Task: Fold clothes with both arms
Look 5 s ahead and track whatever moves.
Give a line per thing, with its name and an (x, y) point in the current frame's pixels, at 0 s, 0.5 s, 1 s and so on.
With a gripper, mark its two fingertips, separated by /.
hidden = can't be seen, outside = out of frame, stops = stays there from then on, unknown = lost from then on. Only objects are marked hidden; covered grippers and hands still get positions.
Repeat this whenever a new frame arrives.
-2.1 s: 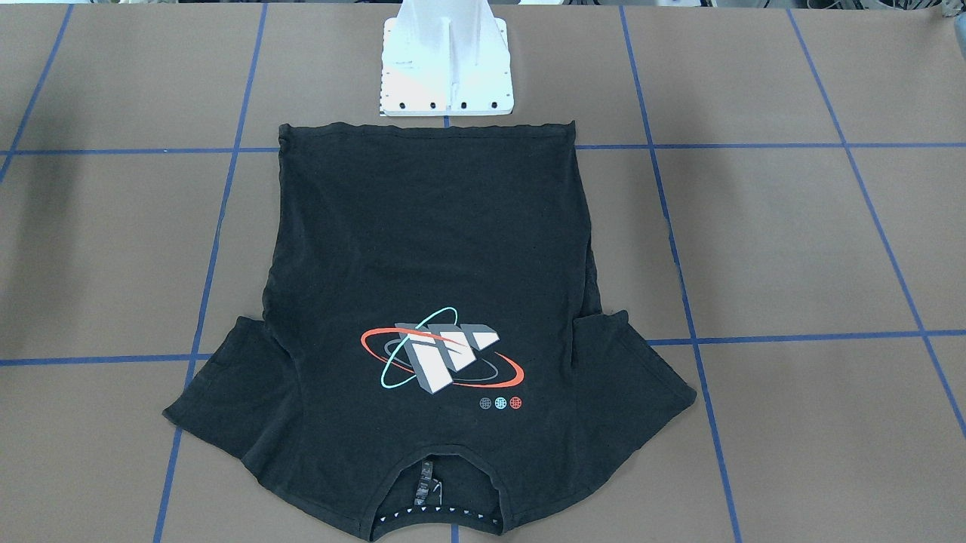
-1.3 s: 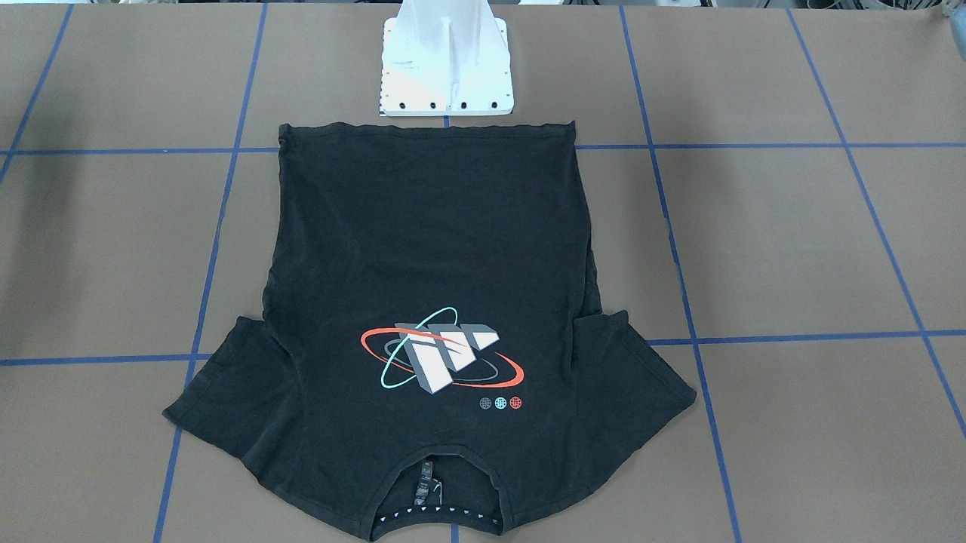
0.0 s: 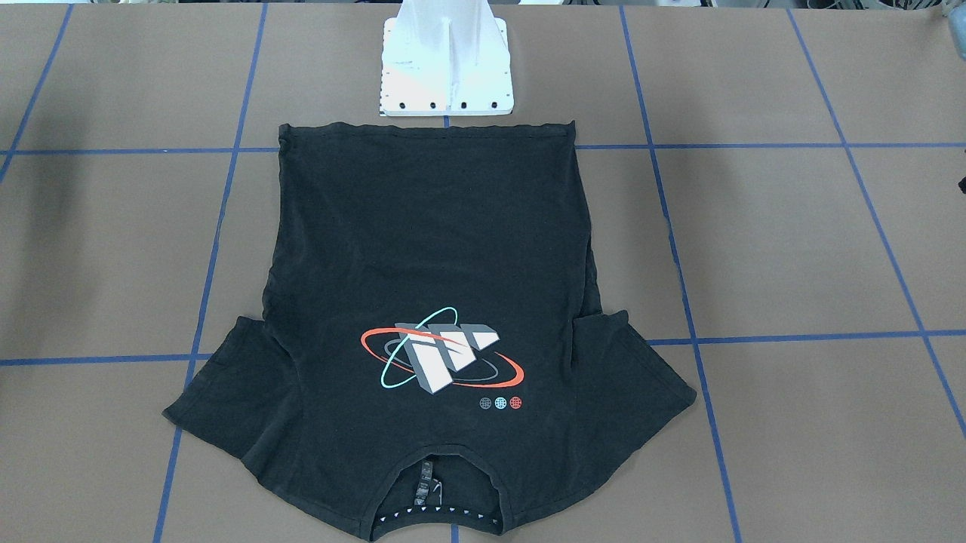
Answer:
robot's right gripper: outside outside (86, 362)/(29, 361) (147, 387)/(98, 394) (178, 403)/(134, 410) (185, 409)/(144, 415) (177, 411)/(158, 414) (160, 415)/(160, 415) (150, 384)/(150, 384) (238, 383)/(238, 383) (336, 390)/(336, 390)

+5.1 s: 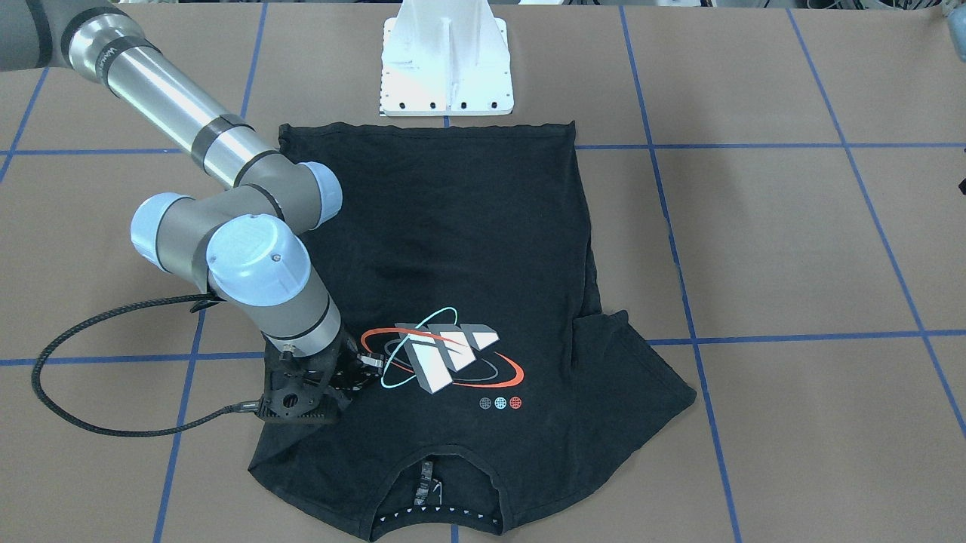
robot's left gripper: outside/(964, 194) outside/(964, 195) outside/(949, 215) (913, 292)/(850, 272) (786, 376)/(730, 353) (740, 408)/(693, 386) (707, 402)/(677, 389) (697, 400)/(683, 394) (684, 397)/(684, 396) (614, 366)/(614, 366) (542, 370)/(541, 370)
robot's right gripper: (351, 393)/(351, 393) (368, 401)/(368, 401) (385, 399)/(363, 399) (396, 341)/(337, 343) (326, 291)/(269, 292) (292, 268)/(236, 269) (281, 263)/(225, 263) stops

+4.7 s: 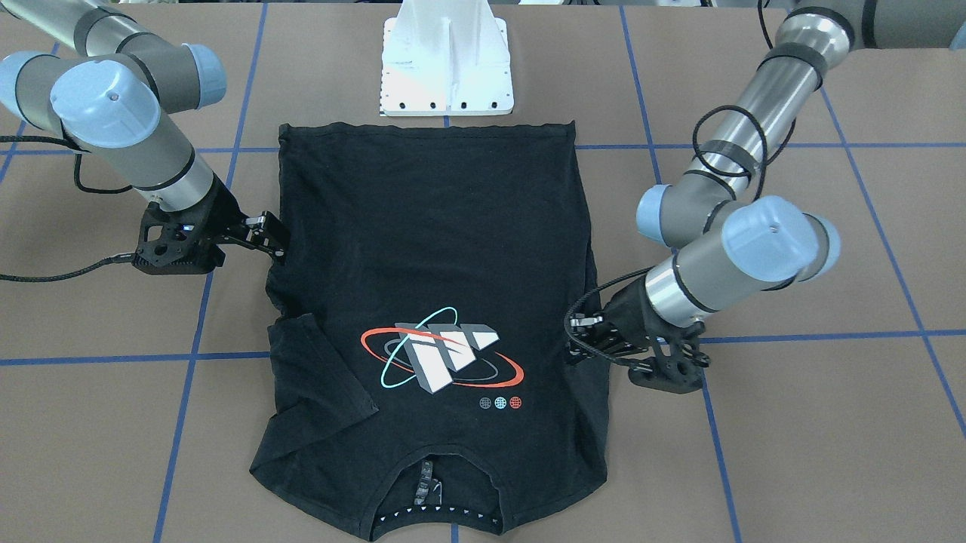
robot's left gripper: (569, 360)/(569, 360) (539, 382)/(539, 382) (538, 386)/(520, 384) (560, 321)/(516, 308) (583, 276)/(539, 258) (578, 268)/(535, 249) (576, 269)/(532, 248) (576, 269)/(533, 249) (577, 270)/(533, 250) (578, 270)/(534, 251) (578, 262)/(536, 245)
robot's right gripper: (281, 262)/(225, 263) (281, 262)/(225, 263) (281, 263)/(225, 263) (289, 249)/(238, 239) (308, 193)/(271, 172) (294, 158)/(263, 135) (300, 142)/(270, 121) (306, 142)/(276, 123) (299, 141)/(272, 123) (288, 135)/(284, 132) (291, 127)/(291, 126)

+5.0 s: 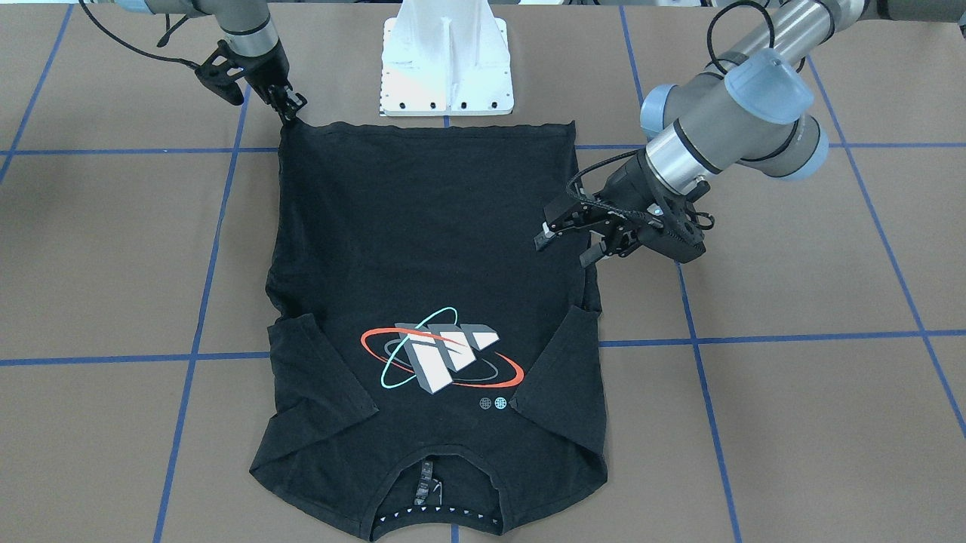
black printed T-shirt: (433, 327) (433, 327) (433, 326) (433, 326) (433, 326) (433, 326) (433, 325) (433, 324) (433, 320) (431, 286) (431, 283)
robot's left gripper: (578, 262)/(536, 245) (584, 173)/(546, 165) (585, 140)/(549, 141) (587, 129)/(556, 132) (583, 126)/(556, 130) (577, 126)/(558, 128) (574, 124)/(558, 126) (567, 124)/(565, 124) (568, 95)/(567, 95) (566, 57)/(566, 57) (554, 45)/(554, 45)
robot's right gripper: (291, 127)/(291, 126) (291, 121)/(290, 120) (291, 120)/(290, 119) (291, 119)/(290, 119) (292, 117)/(291, 117) (289, 117)/(288, 117) (289, 117)/(288, 117) (289, 117)/(288, 117) (289, 111)/(288, 111) (276, 77)/(275, 77) (270, 72)/(269, 71)

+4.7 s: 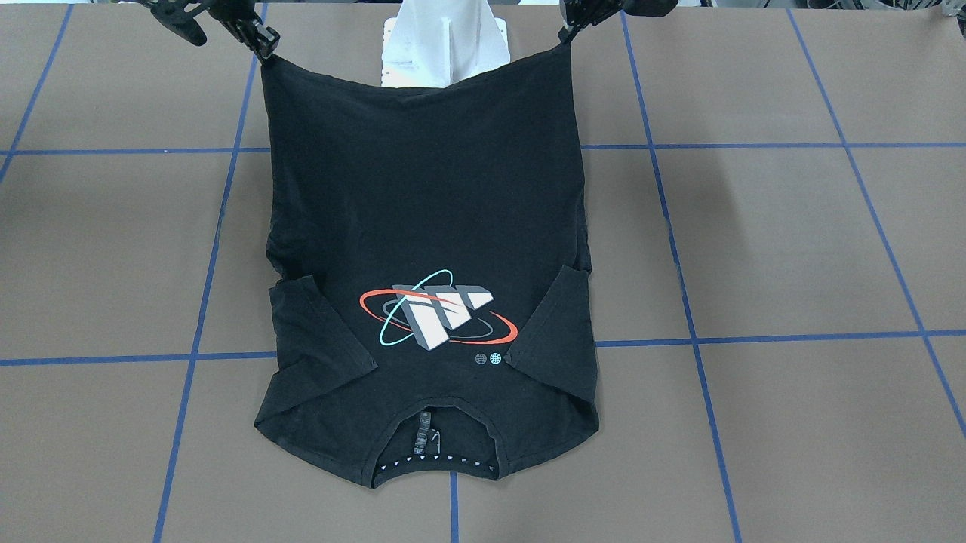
black printed T-shirt: (430, 271) (431, 292) (431, 313) (433, 329) (437, 339) (440, 350) (441, 354) stops
robot's left gripper: (561, 43)/(561, 43) (556, 68)/(556, 68) (598, 163)/(597, 163) (616, 233)/(616, 233) (636, 301)/(636, 301) (643, 352)/(642, 352) (637, 386)/(637, 387) (648, 394)/(632, 399) (650, 384)/(622, 390) (653, 361)/(625, 365) (655, 358)/(627, 361)
robot's right gripper: (271, 67)/(270, 66) (279, 91)/(278, 90) (280, 151)/(279, 150) (238, 217)/(237, 216) (238, 295)/(237, 294) (247, 356)/(246, 355) (251, 380)/(251, 378) (264, 398)/(255, 388) (306, 382)/(271, 340) (309, 277)/(276, 246) (308, 264)/(281, 234)

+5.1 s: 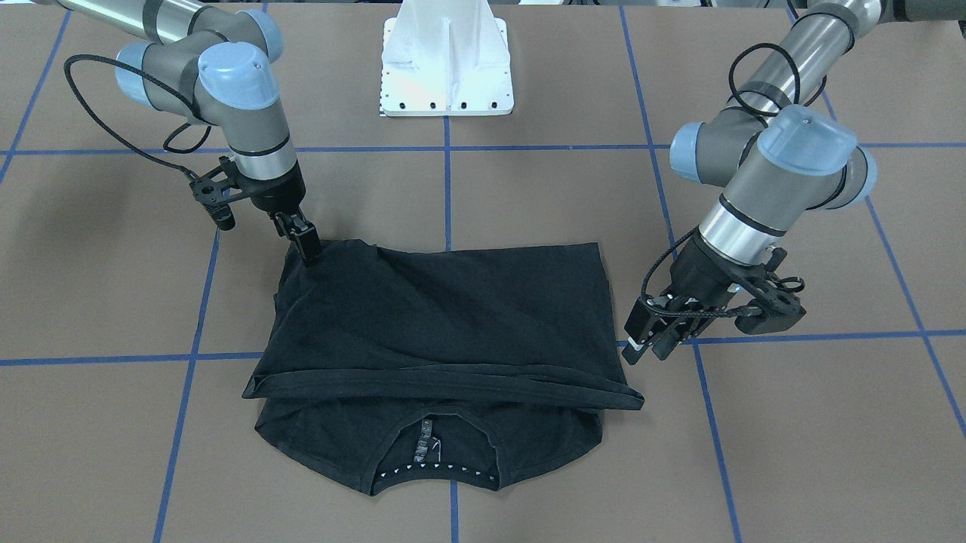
black printed T-shirt: (442, 359) (442, 359) (442, 359) (442, 359) (434, 349) (417, 326) (391, 275) (365, 225) (361, 217) stops
robot's left gripper: (655, 357)/(627, 360) (655, 356)/(627, 360) (655, 356)/(626, 360) (656, 356)/(628, 359) (659, 355)/(631, 359) (656, 349)/(627, 351) (644, 308)/(617, 308) (606, 270)/(579, 272) (553, 222)/(526, 226) (560, 205)/(534, 212) (553, 197)/(528, 203)
robot's right gripper: (310, 265)/(286, 236) (309, 265)/(291, 242) (302, 260)/(289, 244) (300, 253)/(299, 251) (301, 241)/(301, 241) (284, 187)/(284, 187) (296, 95)/(296, 95) (308, 55)/(301, 49) (324, 93)/(293, 62) (331, 129)/(299, 96) (339, 175)/(307, 140)

